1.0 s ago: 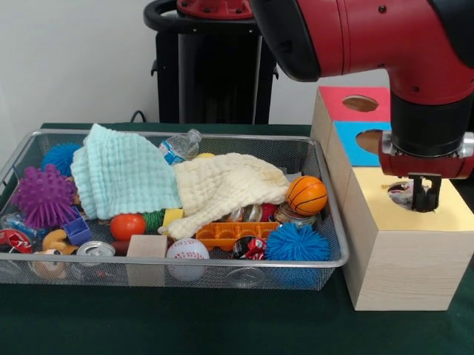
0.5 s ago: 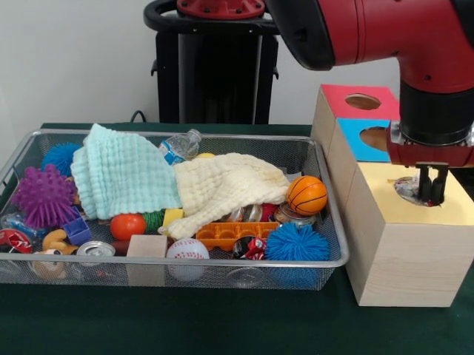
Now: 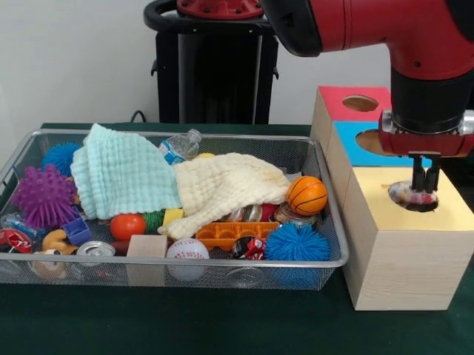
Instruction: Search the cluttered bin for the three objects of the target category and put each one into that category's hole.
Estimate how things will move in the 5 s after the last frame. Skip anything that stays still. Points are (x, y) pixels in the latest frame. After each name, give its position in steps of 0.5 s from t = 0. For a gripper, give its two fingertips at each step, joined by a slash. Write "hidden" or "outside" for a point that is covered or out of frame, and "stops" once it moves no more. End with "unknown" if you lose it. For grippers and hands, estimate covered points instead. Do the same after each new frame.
crumpled plastic wrapper: (413, 195) (412, 194) (413, 194) (413, 194) (412, 194) (412, 195) (412, 197) (412, 200) (412, 200) (411, 203) (411, 207)
gripper: (420, 190)/(420, 190) (433, 174)/(433, 174) (437, 185)/(437, 185) (438, 195)/(438, 195) (434, 193)/(434, 193) (416, 190)/(416, 190) (406, 197)/(406, 197) (408, 205)/(408, 205) (408, 204)/(408, 204) (405, 208)/(405, 208) (408, 225)/(408, 225)

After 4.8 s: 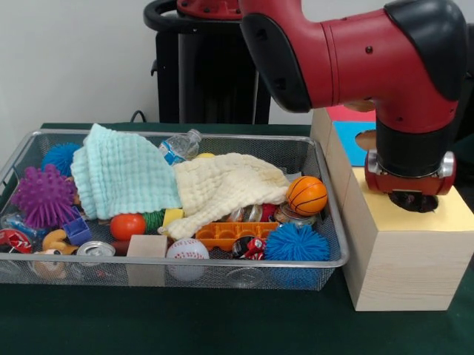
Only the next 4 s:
crumpled plastic wrapper: (411, 207) hidden hidden (411, 190) (413, 199) stops
gripper: (403, 219)/(403, 219) (416, 234)/(416, 234) (415, 231)/(415, 231) (420, 187)/(420, 187) (434, 128)/(434, 128) (408, 116)/(408, 116) (350, 147)/(350, 147) (300, 168)/(300, 168) unknown

